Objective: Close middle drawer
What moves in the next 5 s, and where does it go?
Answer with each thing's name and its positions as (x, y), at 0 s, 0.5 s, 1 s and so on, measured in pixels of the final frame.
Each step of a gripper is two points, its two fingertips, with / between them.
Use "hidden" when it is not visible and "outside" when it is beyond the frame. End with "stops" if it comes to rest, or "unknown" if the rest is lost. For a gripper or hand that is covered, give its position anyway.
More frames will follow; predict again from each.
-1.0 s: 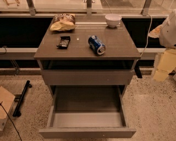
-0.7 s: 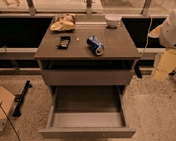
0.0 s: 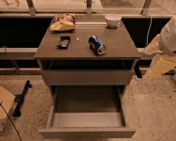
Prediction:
robot gripper: (144, 52)/(147, 77) (140, 66)/(140, 85) (136, 80)/(133, 93) (135, 83)/(132, 95) (131, 94)/(128, 104) (127, 100)/(125, 110) (124, 108)/(122, 117) (122, 112)/(121, 121) (121, 117)/(120, 126) (119, 121)/(118, 129) (118, 126)/(117, 133)

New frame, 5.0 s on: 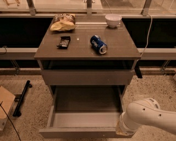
gray middle drawer: (87, 112) (87, 112) (87, 112) (87, 110) (87, 106) (87, 104) (87, 101) (87, 98) (87, 96) (87, 93) (87, 93)
robot gripper: (118, 126)/(117, 133) (118, 129)/(117, 136) (117, 131)/(117, 138) (117, 129)/(116, 136) (116, 123)/(116, 129) (115, 122)/(115, 128) (113, 120)/(114, 125) (111, 115)/(112, 119) (111, 109)/(110, 113) (111, 107)/(110, 111) (110, 105)/(110, 108)

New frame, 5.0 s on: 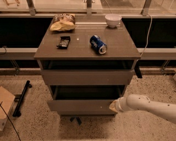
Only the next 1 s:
gray middle drawer: (87, 93) (87, 91) (87, 89)
robot gripper: (110, 105)/(110, 108) (110, 102)/(109, 106) (110, 100)/(108, 106)

